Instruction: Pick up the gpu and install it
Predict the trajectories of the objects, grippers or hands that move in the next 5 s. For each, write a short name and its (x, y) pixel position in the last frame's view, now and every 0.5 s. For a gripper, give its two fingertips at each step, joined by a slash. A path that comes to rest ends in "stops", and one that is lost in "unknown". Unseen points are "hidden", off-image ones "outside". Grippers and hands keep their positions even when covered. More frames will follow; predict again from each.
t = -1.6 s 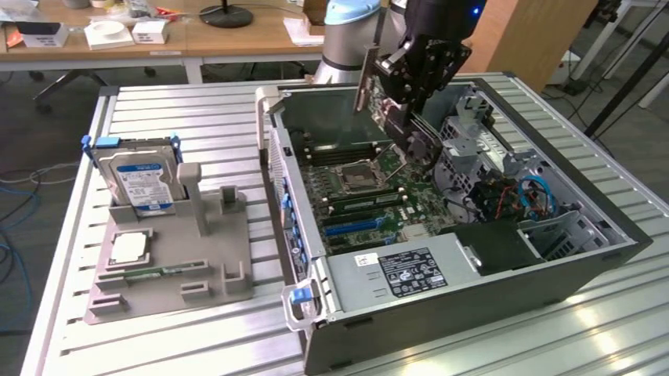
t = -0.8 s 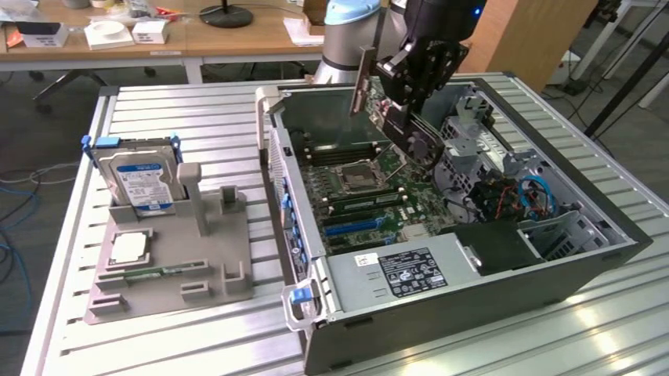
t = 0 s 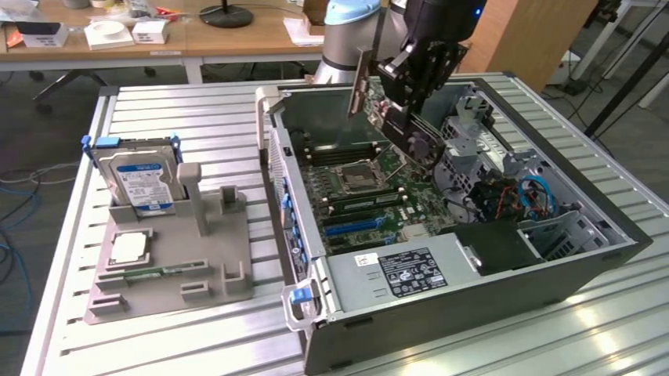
graphics card with black fan: (397, 123) (396, 123) (395, 123) (394, 123) (393, 124) (391, 124) (390, 126) (388, 127) (387, 128) stops

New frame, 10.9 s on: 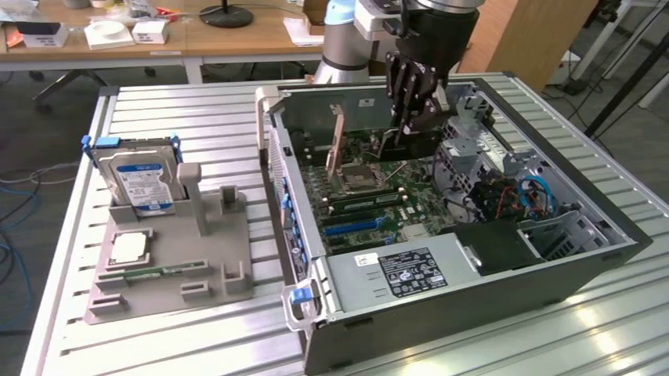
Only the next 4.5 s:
graphics card with black fan: (384, 146) (383, 149) (382, 152) (381, 155) (381, 158) (380, 160) (379, 162) (378, 165) stops
gripper: (395, 137)/(400, 145) (395, 140)/(399, 148) (394, 143)/(398, 151) (393, 146)/(397, 154) (392, 149)/(396, 157) (391, 152)/(395, 160) (390, 155)/(394, 162) (389, 157)/(393, 165) stops

